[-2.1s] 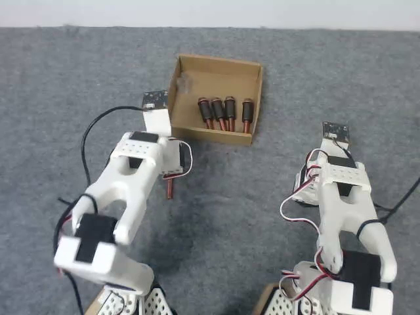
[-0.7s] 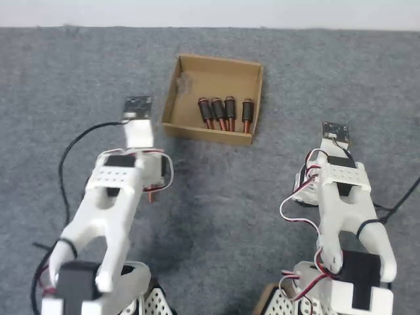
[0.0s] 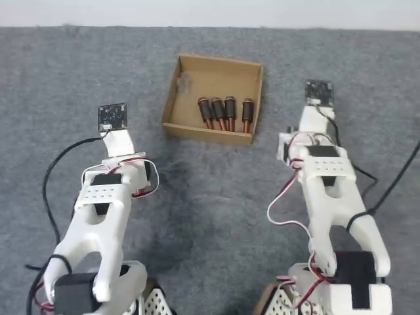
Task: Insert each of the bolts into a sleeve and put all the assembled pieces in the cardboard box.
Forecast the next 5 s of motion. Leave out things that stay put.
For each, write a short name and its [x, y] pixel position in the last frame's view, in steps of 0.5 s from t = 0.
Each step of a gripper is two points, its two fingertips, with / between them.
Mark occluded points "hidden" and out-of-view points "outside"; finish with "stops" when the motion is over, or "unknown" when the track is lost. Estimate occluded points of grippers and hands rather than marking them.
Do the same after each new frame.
copper-colored bolt: [137, 182] [137, 182] [137, 182] [137, 182] [140, 167] [148, 130] [156, 93] [169, 95] [182, 98] [195, 100] [205, 110]
black sleeve: hidden hidden hidden [255, 118] [246, 143] [246, 143] [245, 144] [239, 147] [233, 151] [226, 155] [226, 155]
left gripper: [131, 171]/[138, 170] [131, 171]/[138, 170] [131, 171]/[138, 170] [131, 171]/[138, 170] [134, 157]/[142, 156] [141, 123]/[151, 121] [149, 89]/[160, 86] [163, 91]/[174, 89] [177, 94]/[188, 93] [190, 96]/[201, 96] [200, 107]/[211, 108]
right gripper: [295, 144]/[307, 145] [272, 121]/[284, 121] [261, 111]/[273, 110] [248, 121]/[262, 119] [240, 146]/[254, 142] [239, 147]/[253, 143] [238, 148]/[252, 144] [232, 152]/[246, 148] [226, 156]/[240, 151] [220, 159]/[234, 154] [220, 159]/[234, 154]

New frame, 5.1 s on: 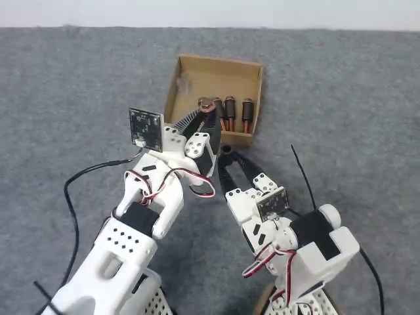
copper-colored bolt: [207, 112] [215, 117] [218, 130] [220, 142] [221, 149] [222, 151] [227, 156] [228, 156] [231, 156] [234, 154] [236, 151]
black sleeve: [226, 155] [226, 155] [226, 155] [225, 155] [224, 156] [225, 156] [227, 156] [228, 156] [230, 155] [234, 153] [236, 151]
left gripper: [202, 110]/[213, 110] [210, 113]/[221, 114] [212, 125]/[223, 127] [215, 137]/[225, 139] [216, 144]/[226, 146] [216, 144]/[229, 148] [218, 144]/[241, 152] [215, 140]/[239, 149] [184, 136]/[212, 141] [125, 135]/[152, 132] [130, 164]/[152, 161]
right gripper: [220, 159]/[234, 154] [220, 159]/[234, 154] [219, 160]/[233, 155] [219, 160]/[232, 155] [219, 160]/[232, 156] [219, 160]/[232, 155] [221, 159]/[235, 154] [222, 159]/[236, 154] [224, 158]/[237, 153] [228, 156]/[241, 152] [230, 154]/[244, 149]

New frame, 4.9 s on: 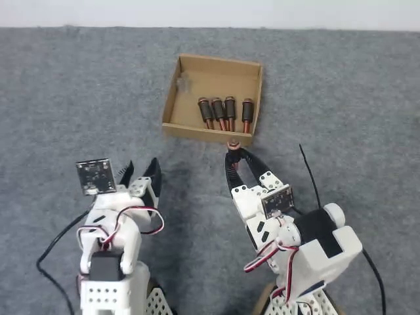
copper-colored bolt: [234, 154] [245, 142] [245, 114] [224, 67] [212, 72] hidden hidden [203, 110] stops
black sleeve: [234, 153] [245, 142] [245, 114] [224, 66] [213, 70] hidden hidden [203, 104] stops
assembled bolt and sleeve: [206, 114] [206, 114] [206, 114] [206, 114] [206, 114] hidden hidden hidden hidden [217, 113] [217, 113]
left gripper: [131, 161]/[156, 157] [123, 176]/[137, 173] [119, 182]/[128, 180] [123, 200]/[132, 199] stops
right gripper: [228, 156]/[241, 152] [238, 144]/[252, 141] [237, 116]/[253, 113] [217, 72]/[231, 71] [205, 75]/[219, 77] [199, 94]/[211, 94] [197, 101]/[211, 100] [199, 102]/[215, 100] [213, 112]/[229, 110] [237, 133]/[253, 131] [273, 161]/[288, 160]

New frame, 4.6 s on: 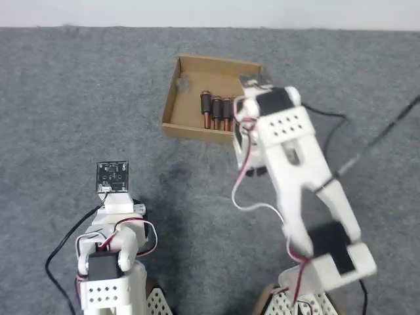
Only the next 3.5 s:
right gripper: [242, 138]/[258, 136] [280, 167]/[296, 166] [310, 193]/[325, 193] [303, 205]/[317, 205] [300, 204]/[310, 204] [298, 214]/[307, 214] stops

